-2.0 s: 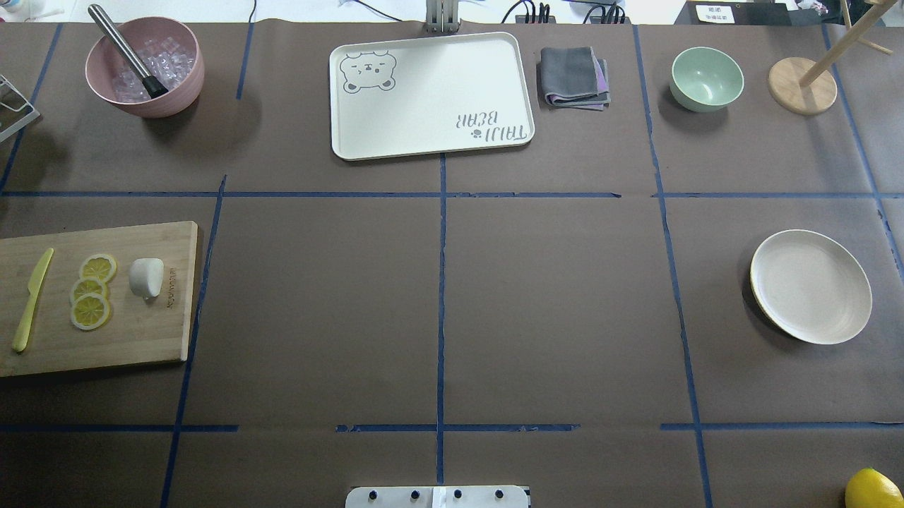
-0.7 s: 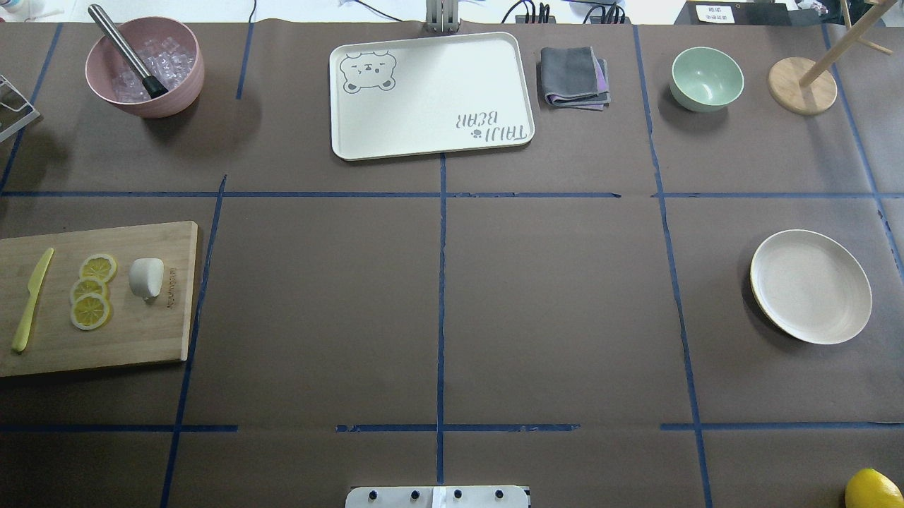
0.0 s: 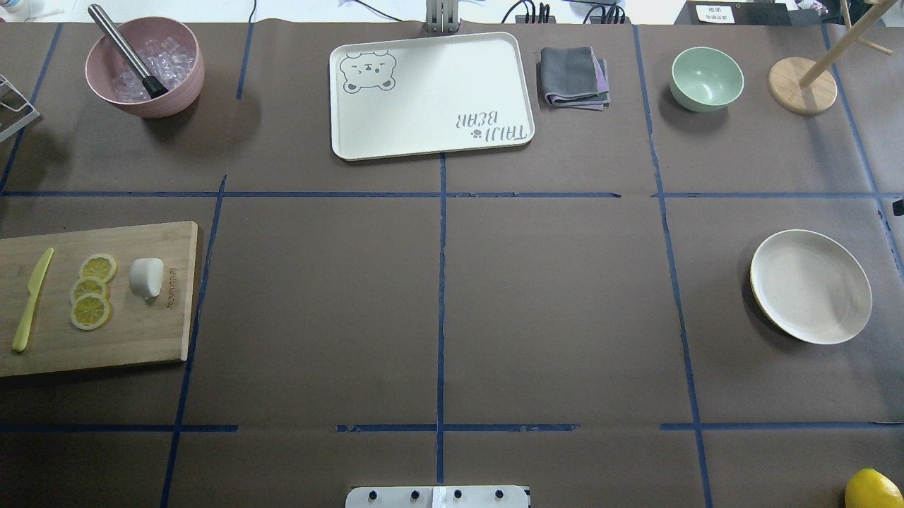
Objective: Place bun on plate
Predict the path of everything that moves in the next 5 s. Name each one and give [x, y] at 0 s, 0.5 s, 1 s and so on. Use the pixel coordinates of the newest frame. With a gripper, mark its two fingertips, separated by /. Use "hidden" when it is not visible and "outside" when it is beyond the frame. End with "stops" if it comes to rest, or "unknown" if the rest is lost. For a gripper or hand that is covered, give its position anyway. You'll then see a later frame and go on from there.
round cream plate: [811, 286] [811, 286] [811, 286] [811, 286] [810, 285] [805, 257] [729, 206] [595, 188] [477, 229] [455, 252] [448, 264]
robot's right gripper: [897, 212]/outside [856, 256]/outside [843, 283]/[893, 284] [846, 287]/[879, 288] [854, 284]/[859, 284] [863, 259]/[866, 259] [795, 198]/[797, 199] [631, 193]/[633, 194] [526, 243]/[529, 244] [508, 268]/[510, 269] [501, 277]/[505, 278]

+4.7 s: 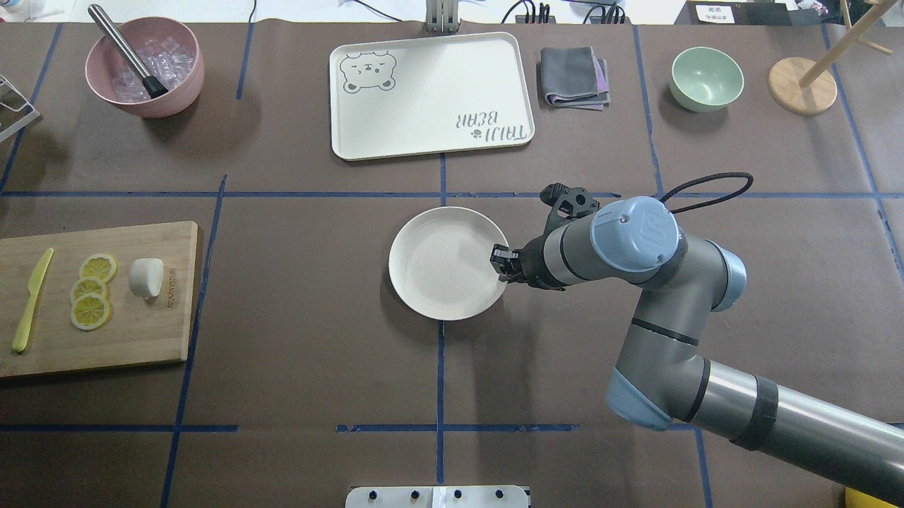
robot's left gripper: outside outside outside outside outside/[53, 224] [87, 273]/[145, 263] [110, 286]/[163, 278] [117, 289]/[167, 282] [125, 288]/[167, 282] [134, 287]/[160, 283] [137, 285]/[156, 283]
robot's right gripper: [504, 274]/[506, 275] [497, 276]/[505, 279] [486, 257]/[529, 275] [522, 231]/[573, 248] [591, 199]/[648, 203] [683, 175]/[742, 171] [765, 170]/[824, 163] [783, 168]/[842, 161] stops

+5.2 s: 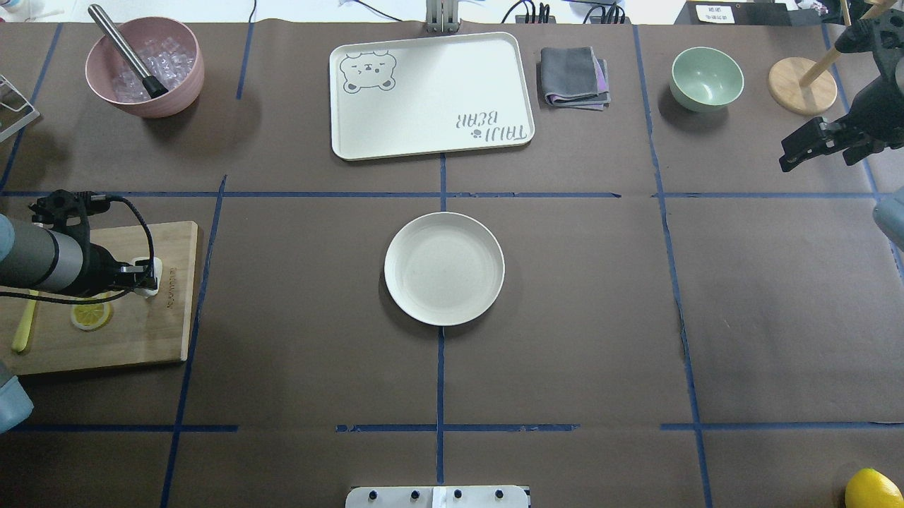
white bun: [147, 277] [161, 268] [259, 263] [315, 261] hidden hidden hidden hidden [445, 265] stops
robot's left gripper: [139, 285]/[155, 282] [152, 278]/[166, 276] [239, 262]/[254, 259] [369, 271]/[384, 267] [436, 271]/[450, 267] [446, 269]/[459, 266] [437, 272]/[457, 266] [426, 272]/[463, 263] [391, 251]/[446, 240] [271, 221]/[332, 217] [126, 174]/[192, 178]
robot's right gripper: [784, 166]/[844, 160] [788, 166]/[848, 160] [809, 176]/[869, 171] [825, 180]/[887, 176] [829, 180]/[891, 176] [832, 178]/[894, 175] [832, 177]/[895, 174] [833, 176]/[896, 173] [860, 171]/outside outside outside

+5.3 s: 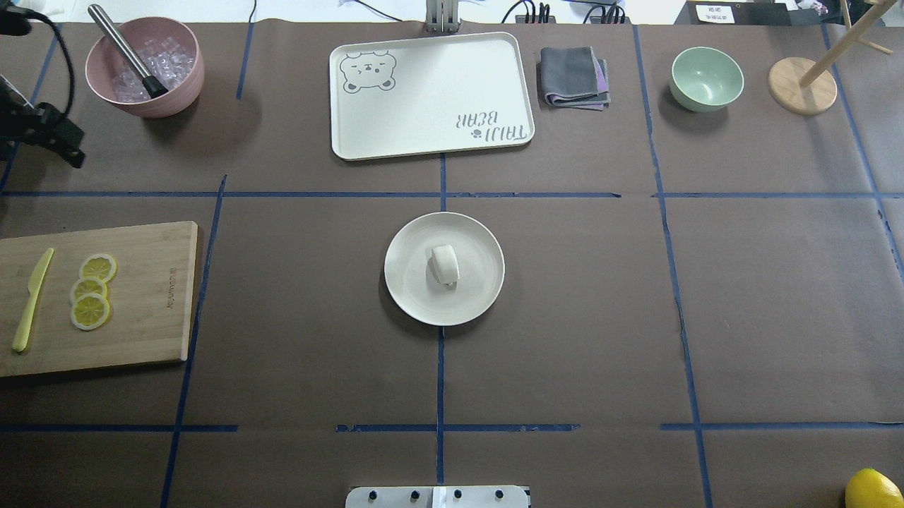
robot's left gripper: [11, 154]/[78, 161] outside outside outside outside stops

